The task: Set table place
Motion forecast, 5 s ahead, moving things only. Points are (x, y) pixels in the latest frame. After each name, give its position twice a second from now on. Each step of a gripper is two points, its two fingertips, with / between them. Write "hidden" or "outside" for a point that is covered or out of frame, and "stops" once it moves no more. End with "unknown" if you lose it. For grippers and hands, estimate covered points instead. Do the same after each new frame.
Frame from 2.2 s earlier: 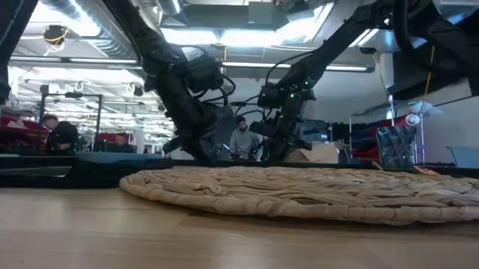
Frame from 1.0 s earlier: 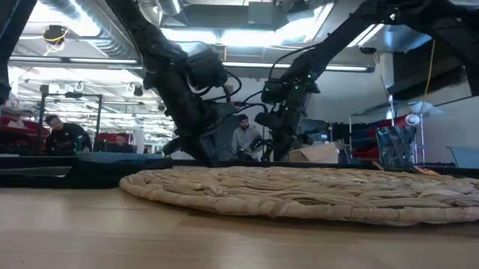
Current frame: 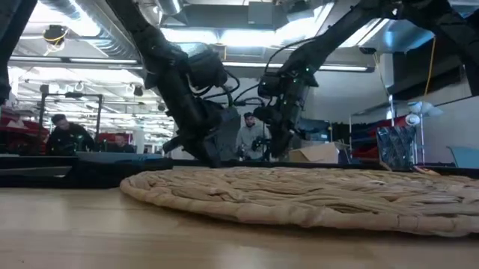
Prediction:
left gripper: (216, 167)/(221, 166) (231, 162)/(235, 160) (180, 160)/(230, 167) (181, 161)/(236, 167) (180, 161)/(234, 167) (193, 161)/(245, 166) (199, 160)/(252, 166) stops
right gripper: (272, 156)/(278, 156) (286, 145)/(291, 145) (297, 141)/(302, 141) (292, 139)/(297, 139) (290, 138)/(296, 138) (290, 138)/(295, 138) (289, 128)/(294, 129) (288, 122)/(294, 123) stops

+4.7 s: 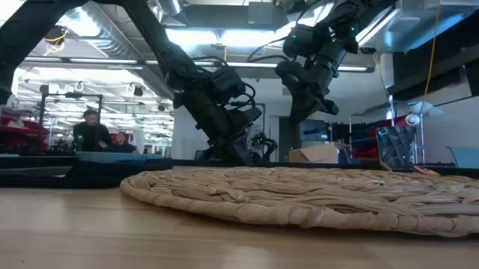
right gripper: (290, 124)/(295, 125) (292, 125)/(297, 126) (293, 126)/(299, 126) (283, 137)/(309, 140) (272, 149)/(319, 153) (262, 161)/(329, 167) (259, 162)/(331, 167) (262, 165)/(334, 168) (266, 166)/(336, 169) (270, 166)/(337, 169) (274, 165)/(338, 168)

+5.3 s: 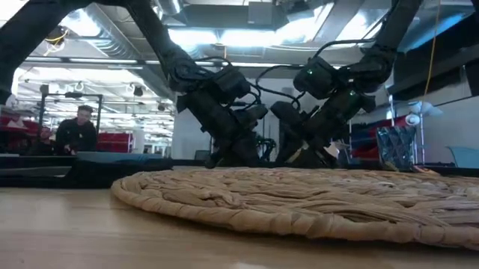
left gripper: (207, 166)/(257, 167) (211, 167)/(264, 167) (216, 167)/(269, 167) (216, 167)/(270, 167) (216, 167)/(271, 167) (216, 167)/(272, 167) (216, 166)/(272, 167) (216, 165)/(272, 167) (217, 164)/(274, 166) (220, 161)/(276, 164) (222, 158)/(279, 162)
right gripper: (276, 165)/(338, 168) (281, 164)/(341, 168) (280, 164)/(341, 168) (280, 160)/(340, 162) (281, 156)/(338, 156) (281, 152)/(337, 150) (285, 151)/(340, 149) (288, 151)/(343, 148) (291, 150)/(344, 146) (292, 147)/(342, 143) (293, 144)/(340, 139)

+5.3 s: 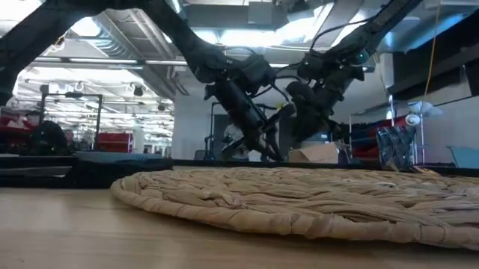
left gripper: (224, 156)/(281, 161) (225, 160)/(279, 163) (225, 161)/(278, 163) (225, 163)/(275, 164) (227, 164)/(283, 164) (226, 165)/(280, 165) (227, 161)/(266, 161) (229, 156)/(249, 155) (226, 151)/(230, 149) (219, 153)/(224, 151) (211, 163)/(216, 162)
right gripper: (294, 142)/(338, 137) (299, 144)/(337, 136) (302, 145)/(337, 137) (302, 145)/(337, 137) (308, 150)/(329, 142) (310, 152)/(322, 149) (312, 157)/(320, 156) (313, 163)/(320, 162) (311, 167)/(317, 167) (300, 167)/(307, 167) (295, 167)/(302, 167)

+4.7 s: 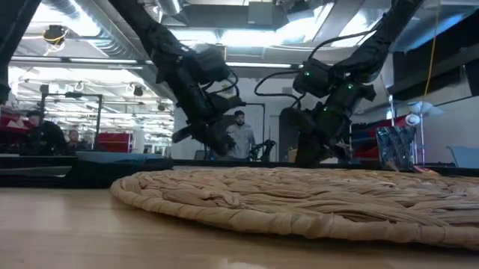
round woven placemat: (323, 203) (323, 203) (323, 203) (323, 203) (323, 203) (315, 210) (300, 222) (292, 229) stops
left gripper: (222, 155)/(226, 154) (204, 167)/(210, 167) (198, 166)/(203, 164) (207, 168)/(212, 166) (218, 167)/(222, 166) (227, 164)/(231, 162) (236, 160)/(240, 158) (241, 157)/(245, 155) stops

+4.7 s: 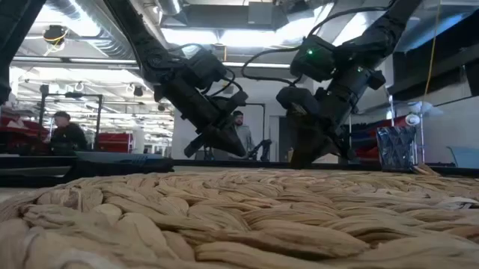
left gripper: (242, 156)/(245, 154) (242, 155)/(246, 153) (244, 154)/(247, 152) (244, 153)/(247, 151) (251, 157)/(255, 155) (254, 160)/(258, 157) (251, 163)/(255, 161) (248, 168)/(252, 166) (257, 162)/(260, 160) (253, 170)/(257, 167) (264, 162)/(268, 159)
right gripper: (292, 168)/(299, 168) (288, 163)/(295, 163) (284, 156)/(289, 156) (279, 150)/(284, 152) (279, 149)/(283, 151) (283, 152)/(287, 154) (291, 147)/(296, 148) (302, 135)/(306, 137) (307, 138)/(311, 140) stops

